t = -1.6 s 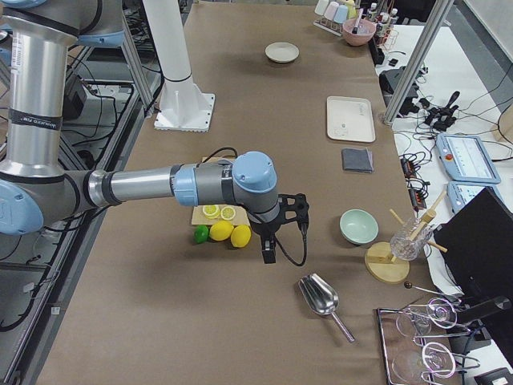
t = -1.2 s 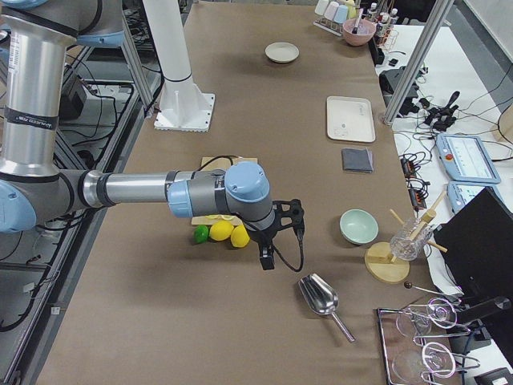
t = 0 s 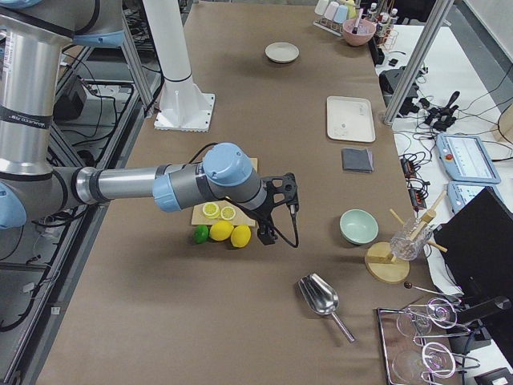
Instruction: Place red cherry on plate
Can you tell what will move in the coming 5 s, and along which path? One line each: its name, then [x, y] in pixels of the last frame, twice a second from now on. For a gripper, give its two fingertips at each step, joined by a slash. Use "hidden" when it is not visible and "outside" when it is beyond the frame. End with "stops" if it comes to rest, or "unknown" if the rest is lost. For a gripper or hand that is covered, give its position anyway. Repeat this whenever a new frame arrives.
round cream plate: [282, 52] [282, 52] [282, 52] [282, 52] [282, 52] [283, 56] [282, 66] [276, 88] [271, 107] [269, 113] [269, 113]
robot's left gripper: outside outside [291, 10]/[287, 15] [288, 36]/[285, 40] [284, 45]/[282, 49] [283, 48]/[282, 49] [284, 57]/[284, 57] [278, 83]/[278, 84] [271, 101]/[271, 101] [272, 101]/[272, 102] [287, 68]/[287, 69]
robot's right gripper: [271, 209]/[274, 238] [274, 171]/[275, 201] [279, 190]/[280, 216] [279, 192]/[281, 215] [278, 192]/[281, 215] [278, 192]/[281, 215] [277, 193]/[280, 216] [277, 194]/[279, 217] [277, 194]/[279, 217] [277, 190]/[279, 213] [270, 169]/[269, 191]

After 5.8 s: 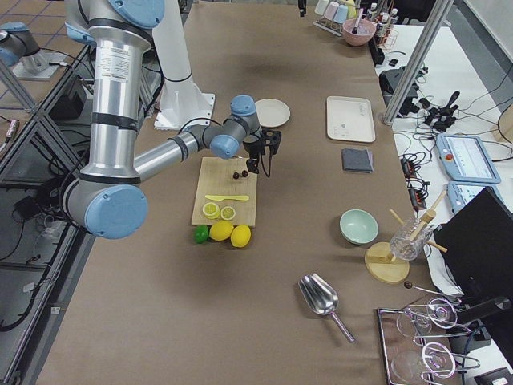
dark red cherry: [236, 176] [236, 176] [236, 176] [238, 174] [241, 171] [248, 153] [258, 127] [264, 111] stops
dark red cherry: [244, 173] [244, 174] [243, 176] [245, 174] [248, 170] [256, 152] [265, 127] [271, 111] stops
robot's left gripper: [302, 15]/[300, 18] [299, 7]/[297, 11] [299, 6]/[296, 10] [299, 6]/[296, 10] [299, 6]/[296, 10] [299, 7]/[296, 10] [297, 7]/[295, 10] [297, 7]/[294, 11] [297, 6]/[294, 10] [286, 4]/[285, 9] outside/[277, 2]
robot's right gripper: [263, 156]/[257, 173] [253, 163]/[248, 178] [245, 172]/[243, 181] [245, 173]/[243, 180] [248, 172]/[247, 176] [257, 152]/[256, 156] [263, 124]/[262, 128] [272, 107]/[271, 110] [277, 101]/[271, 113] [283, 113]/[278, 126] [295, 124]/[292, 138]

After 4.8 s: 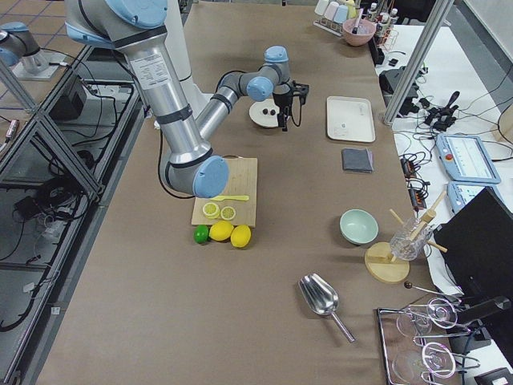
robot's left gripper: outside/[282, 6] outside stops
robot's right gripper: [289, 117]/[285, 131] [303, 142]/[303, 158] [296, 214]/[303, 237] [263, 269]/[264, 299] [260, 274]/[261, 304] [253, 279]/[253, 310] stops

